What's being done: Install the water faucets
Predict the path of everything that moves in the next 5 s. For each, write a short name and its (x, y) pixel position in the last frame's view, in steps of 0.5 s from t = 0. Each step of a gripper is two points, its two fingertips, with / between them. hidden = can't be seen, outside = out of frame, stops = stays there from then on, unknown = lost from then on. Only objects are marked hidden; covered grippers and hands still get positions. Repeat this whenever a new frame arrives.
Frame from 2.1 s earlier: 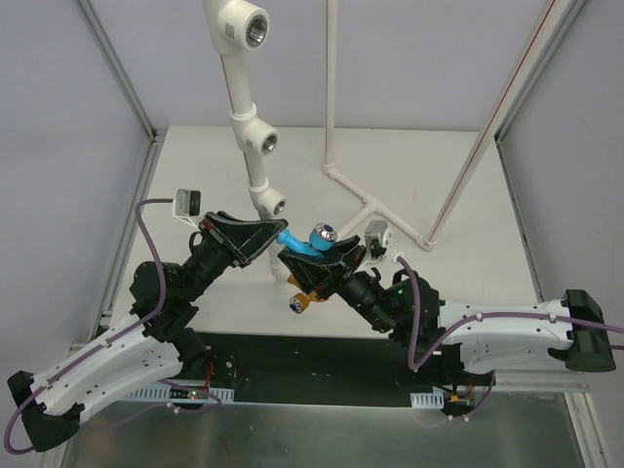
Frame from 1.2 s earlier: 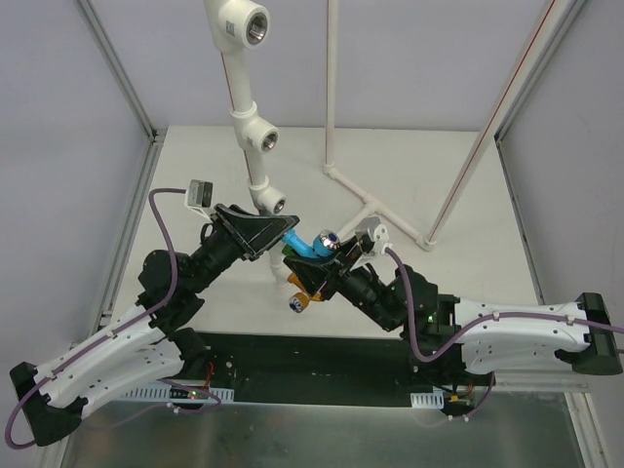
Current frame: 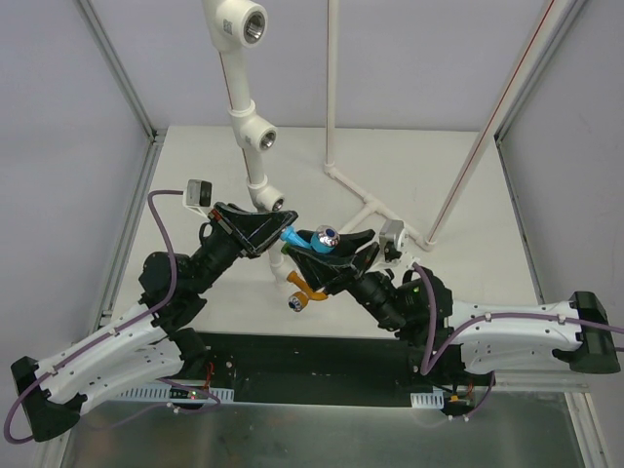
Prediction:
blue faucet: (312, 241) (315, 238) (318, 237) (316, 242) (315, 247) (316, 249) (318, 251) (313, 246) (321, 246) (352, 239) (353, 258)
robot's left gripper: (292, 213)/(290, 213) (294, 211)/(292, 211) (301, 213)/(298, 213) (312, 218)/(303, 217) (316, 221)/(311, 219) (313, 217)/(311, 216) (313, 217)/(311, 216) (308, 208)/(303, 206) (312, 210)/(306, 208) (292, 223)/(286, 232) (318, 245)/(315, 253)
robot's right gripper: (294, 245)/(303, 233) (297, 237)/(306, 229) (305, 237)/(314, 228) (312, 238)/(322, 229) (308, 249)/(320, 240) (313, 253)/(324, 245) (315, 262)/(330, 247) (300, 257)/(316, 239) (298, 240)/(309, 230) (336, 250)/(342, 240) (337, 277)/(339, 269)

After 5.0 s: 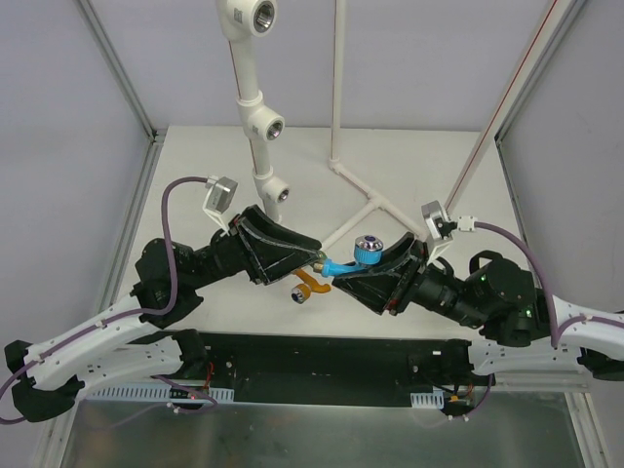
blue faucet: (353, 259) (358, 256) (362, 254) (364, 253) (366, 252) (368, 252) (367, 250) (368, 248) (364, 248) (358, 249) (354, 251)
robot's left gripper: (318, 246)/(315, 254) (323, 245)/(318, 257) (330, 247)/(326, 255) (331, 248)/(327, 255) (333, 250)/(329, 257) (334, 254)/(333, 255) (331, 249)/(331, 250) (334, 246)/(333, 248) (334, 244)/(333, 246) (337, 243)/(331, 252) (339, 243)/(334, 251)
robot's right gripper: (339, 277)/(341, 269) (343, 273)/(345, 266) (348, 268)/(350, 261) (349, 266)/(352, 259) (349, 266)/(351, 259) (351, 265)/(353, 258) (347, 271)/(352, 259) (344, 271)/(349, 258) (344, 265)/(346, 259) (336, 268)/(339, 263) (335, 270)/(339, 264)

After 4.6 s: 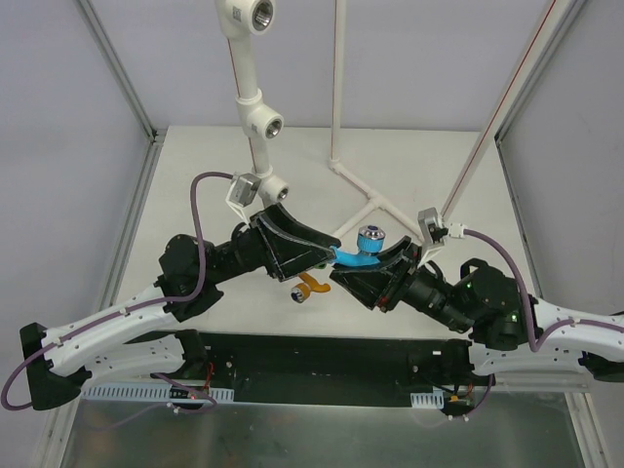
white pipe frame with sockets: (260, 144) (262, 144) (261, 137) (261, 134) (262, 133) (263, 132) (264, 132) (274, 129) (279, 128) (286, 126) (288, 125)
orange faucet: (308, 284) (307, 283) (305, 277) (305, 274) (305, 272) (305, 271) (306, 270) (313, 269) (316, 268) (321, 267) (323, 266)
robot's left gripper: (338, 244)/(332, 253) (339, 240)/(335, 247) (336, 225)/(337, 225) (337, 227)/(338, 225) (340, 222)/(340, 222) (342, 223)/(343, 222) (343, 221)/(343, 219) (350, 231)/(351, 226) (351, 234)/(353, 232) (358, 241)/(359, 239) (362, 241)/(362, 238)
robot's right gripper: (335, 270)/(338, 264) (334, 268)/(338, 262) (330, 260)/(337, 253) (332, 255)/(340, 248) (330, 251)/(339, 244) (326, 252)/(344, 237) (335, 242)/(344, 236) (330, 251)/(340, 244) (332, 255)/(342, 249) stops

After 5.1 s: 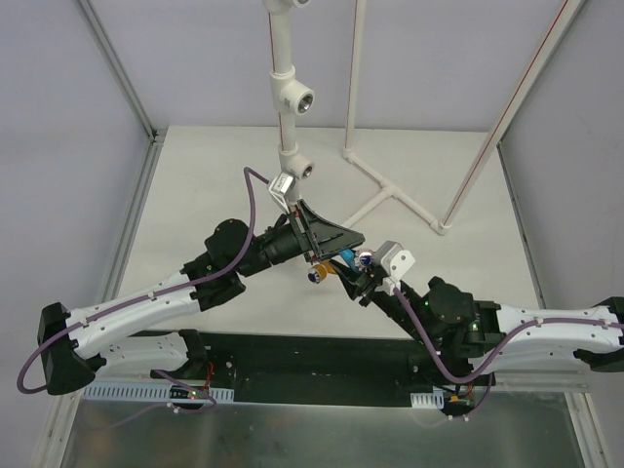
blue faucet: (356, 260) (366, 256) (361, 259) (363, 257) (362, 245) (360, 231) (367, 232) (376, 235) (373, 234) (370, 232) (372, 226)
white pipe frame with sockets: (289, 125) (288, 125) (288, 125) (288, 125) (287, 125) (288, 125) (291, 124) (294, 124) (292, 142) (290, 161) (305, 157)
orange faucet: (324, 266) (324, 266) (324, 266) (323, 266) (323, 266) (323, 265) (326, 265) (329, 264) (328, 285) (327, 307) (337, 301)
green faucet: hidden hidden hidden hidden hidden (326, 232) (329, 231) (332, 230) (332, 251) (332, 274) (343, 268)
robot's left gripper: (362, 240)/(362, 238) (359, 243)/(362, 238) (352, 242)/(361, 239) (350, 243)/(360, 242) (273, 246)/(284, 266) (266, 199)/(295, 227) (283, 164)/(307, 189) (321, 176)/(325, 183) (303, 211)/(309, 219) (311, 224)/(317, 232) (327, 212)/(334, 219)
robot's right gripper: (334, 258)/(343, 250) (347, 259)/(356, 251) (345, 268)/(354, 261) (347, 268)/(356, 261) (362, 251)/(370, 243) (351, 248)/(359, 238) (352, 253)/(359, 243) (364, 254)/(371, 246) (370, 252)/(377, 243) (357, 251)/(364, 242) (368, 240)/(376, 230)

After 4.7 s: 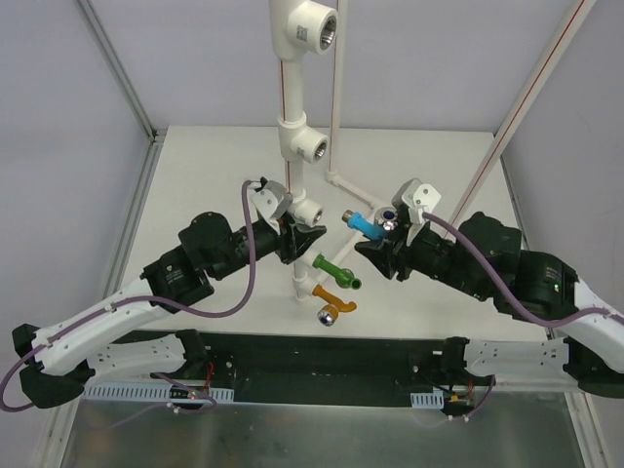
white pipe frame with sockets: (297, 160) (309, 156) (320, 152) (320, 152) (320, 153) (322, 154) (323, 155) (324, 154) stops
orange faucet: (332, 305) (341, 298) (348, 292) stops
green faucet: (337, 272) (347, 265) (355, 259) (355, 259) (356, 260) stops
robot's left gripper: (319, 219)/(325, 227) (332, 209)/(339, 216) (333, 209)/(340, 216) (333, 209)/(340, 216) (334, 210)/(341, 217) (334, 210)/(341, 217) (339, 215)/(346, 223) stops
robot's right gripper: (359, 243)/(367, 234) (367, 245)/(375, 234) (373, 237)/(382, 226) (361, 228)/(370, 217) (357, 227)/(365, 216) (353, 230)/(361, 219) (359, 227)/(366, 215) (363, 218)/(369, 206) (367, 208)/(370, 198) (369, 203)/(371, 195) (369, 204)/(372, 195)

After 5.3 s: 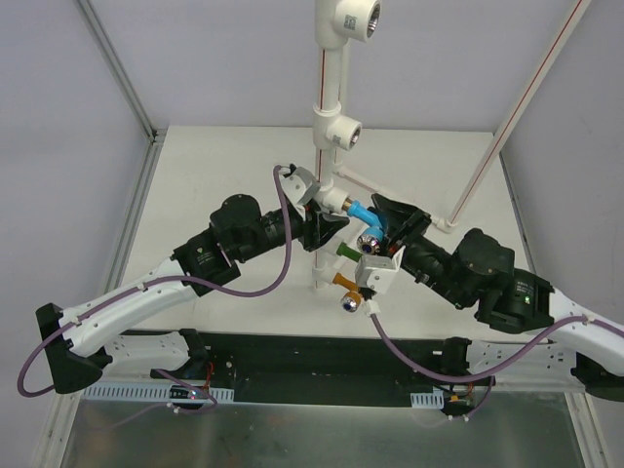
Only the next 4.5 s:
blue faucet: (367, 223) (369, 218) (370, 214) (374, 210) (372, 205) (372, 204) (372, 202) (380, 204) (375, 208) (370, 213)
robot's right gripper: (368, 209)/(372, 199) (361, 219)/(368, 207) (356, 227)/(363, 215) (348, 234)/(354, 225) (339, 233)/(343, 231) (340, 224)/(339, 229) (341, 233)/(346, 231) (360, 226)/(366, 217) (369, 216)/(374, 203) (380, 201)/(382, 190)

